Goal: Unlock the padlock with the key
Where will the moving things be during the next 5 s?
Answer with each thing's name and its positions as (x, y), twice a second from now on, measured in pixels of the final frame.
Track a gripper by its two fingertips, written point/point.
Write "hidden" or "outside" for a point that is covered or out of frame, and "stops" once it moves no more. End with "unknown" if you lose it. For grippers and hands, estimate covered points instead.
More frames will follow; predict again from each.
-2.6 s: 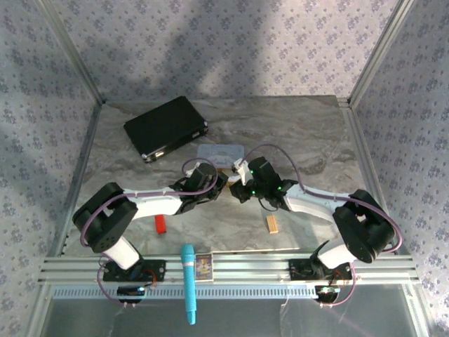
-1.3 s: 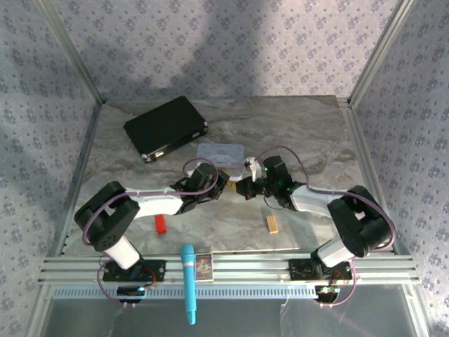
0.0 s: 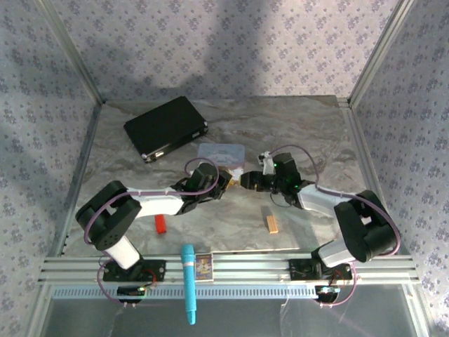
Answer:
brass padlock: (229, 180) (227, 186) (225, 195) (223, 195) (220, 194) (218, 193) stops
small metal key: (232, 185) (229, 193) (228, 201) (224, 201) hidden hidden hidden hidden (213, 200) (213, 200) hidden
robot's left gripper: (230, 179)/(231, 177) (227, 188)/(228, 186) (223, 192)/(225, 191) (210, 194)/(215, 193) (210, 193)/(215, 194) (210, 192)/(213, 193) (210, 195)/(215, 196) (216, 195)/(221, 197) (205, 181)/(226, 185) (176, 169)/(204, 170) (159, 173)/(186, 171)
robot's right gripper: (239, 179)/(248, 180) (241, 168)/(261, 171) (234, 170)/(252, 173) (233, 168)/(248, 171) (233, 167)/(249, 171) (234, 166)/(247, 169) (233, 160)/(245, 163) (233, 159)/(244, 162) (234, 159)/(251, 161) (241, 144)/(266, 142) (218, 181)/(240, 177)

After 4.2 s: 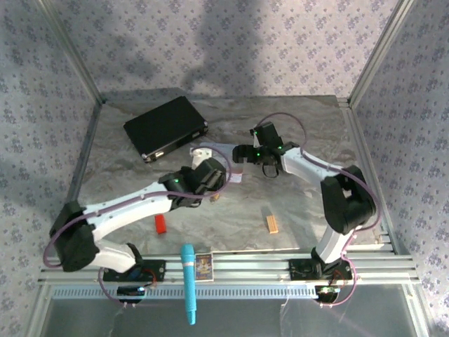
brass padlock: (215, 192) (215, 192) (215, 192) hidden hidden hidden hidden hidden hidden hidden (246, 184)
blue and pink tin box: (220, 162) (220, 162) (220, 162) (220, 162) (220, 163) (223, 164) (230, 167) (232, 167) (232, 166) (228, 162) (225, 159)
robot's left gripper: (195, 171)/(219, 172) (168, 170)/(195, 171) (158, 176)/(184, 173) (158, 180)/(184, 177) (157, 181)/(183, 177) (162, 178)/(187, 178) (192, 168)/(214, 183) (210, 169)/(224, 186) (212, 173)/(222, 185) stops
robot's right gripper: (237, 156)/(258, 156) (240, 153)/(265, 151) (213, 193)/(230, 190) (207, 196)/(221, 193) (212, 195)/(221, 193) (223, 199)/(230, 197) (231, 200)/(238, 200) (231, 198)/(238, 199) (231, 195)/(238, 196) (237, 182)/(243, 183) (241, 175)/(246, 177)

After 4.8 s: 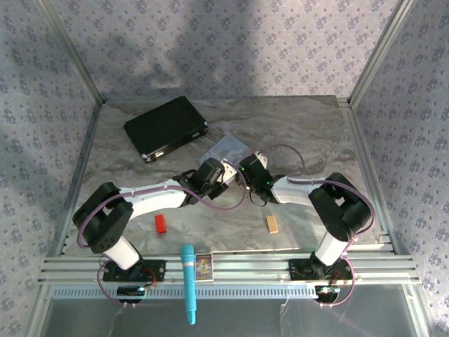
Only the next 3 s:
brass padlock: (245, 184) (248, 185) (253, 187) (261, 192) (269, 196) (277, 194) (277, 194)
small metal key: hidden hidden hidden (265, 196) (272, 201) (276, 201) (276, 201)
blue and pink tin box: (226, 159) (225, 159) (223, 157) (220, 154) stops
robot's left gripper: (214, 173)/(223, 184) (212, 172)/(222, 183) (201, 167)/(214, 179) (184, 161)/(205, 173) (172, 156)/(196, 162) (143, 152)/(170, 150) (112, 173)/(138, 165)
robot's right gripper: (240, 174)/(246, 177) (245, 174)/(251, 177) (249, 182)/(256, 183) (263, 191)/(273, 192) (272, 199)/(289, 198) (269, 164)/(295, 162) (306, 169)/(332, 172)

